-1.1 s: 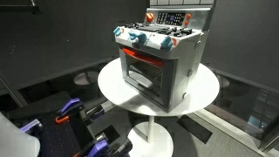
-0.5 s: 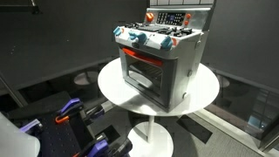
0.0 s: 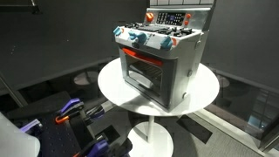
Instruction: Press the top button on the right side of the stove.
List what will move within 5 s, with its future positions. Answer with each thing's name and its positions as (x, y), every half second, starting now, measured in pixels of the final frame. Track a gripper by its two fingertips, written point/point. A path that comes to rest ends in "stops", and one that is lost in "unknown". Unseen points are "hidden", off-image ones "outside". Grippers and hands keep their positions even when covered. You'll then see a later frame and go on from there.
black robot gripper: outside (164, 6)/(187, 1) (179, 10)/(201, 9) (181, 12)/(201, 12) (183, 15)/(202, 15) (185, 17)/(202, 18) (186, 17)/(203, 19) (186, 18)/(204, 19) (187, 18)/(205, 20) (182, 19)/(200, 20) (167, 18)/(186, 19)

